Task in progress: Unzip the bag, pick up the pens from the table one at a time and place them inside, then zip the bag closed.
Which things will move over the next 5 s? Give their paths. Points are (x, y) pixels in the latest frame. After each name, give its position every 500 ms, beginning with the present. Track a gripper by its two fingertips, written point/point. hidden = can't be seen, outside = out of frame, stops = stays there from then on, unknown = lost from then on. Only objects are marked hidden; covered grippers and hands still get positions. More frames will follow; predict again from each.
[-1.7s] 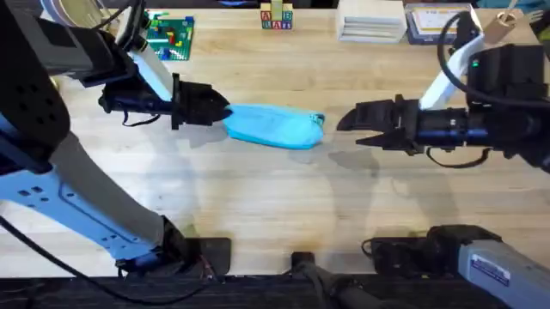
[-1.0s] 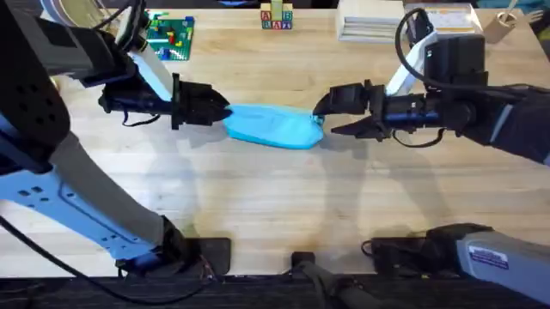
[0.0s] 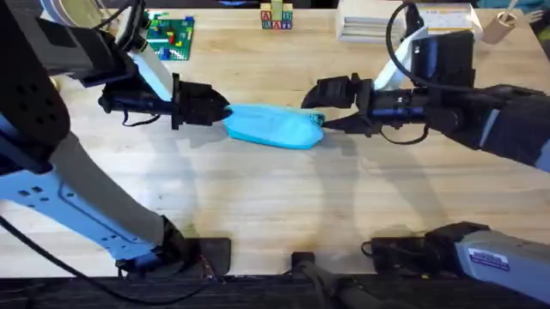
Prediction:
robot's right gripper: (304, 103)/(323, 121) (300, 96)/(318, 115) (299, 81)/(313, 98) (307, 76)/(318, 87) (313, 102)/(332, 106) (351, 94)/(387, 82) (366, 112)/(406, 87) (355, 131)/(383, 82) (342, 146)/(352, 92) (327, 146)/(332, 96) (313, 145)/(317, 99)

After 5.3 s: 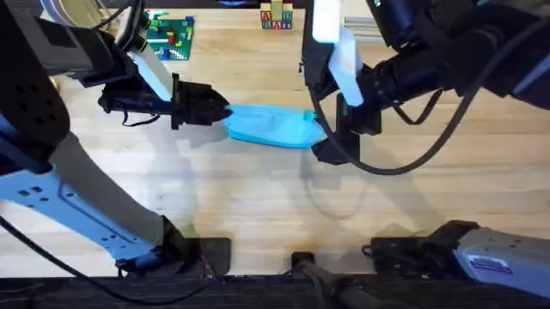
light blue zippered pencil bag: (274, 126) (274, 126) (274, 126) (274, 126) (274, 126) (275, 126) (279, 128) (284, 131) stops
robot's right gripper: (311, 146)/(314, 101) (310, 147)/(312, 105) (300, 139)/(303, 104) (303, 135)/(307, 105) (302, 120)/(303, 114) (304, 116)/(304, 116) (319, 120)/(319, 120) (346, 134)/(346, 133) stops

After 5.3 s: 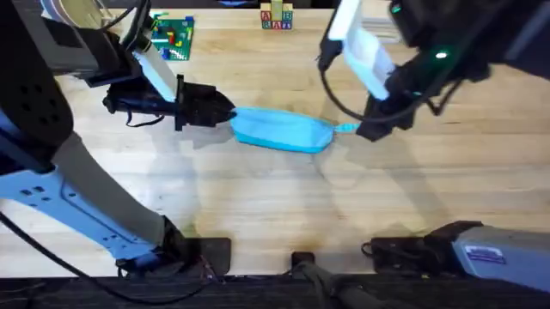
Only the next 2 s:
robot's left gripper: (235, 108)/(235, 108) (234, 108)/(234, 108) (232, 104)/(234, 113) (229, 95)/(234, 122) (227, 92)/(232, 119)
robot's right gripper: (358, 129)/(362, 119) (373, 137)/(394, 92) (372, 129)/(410, 96) (356, 132)/(391, 108) (355, 133)/(390, 108)

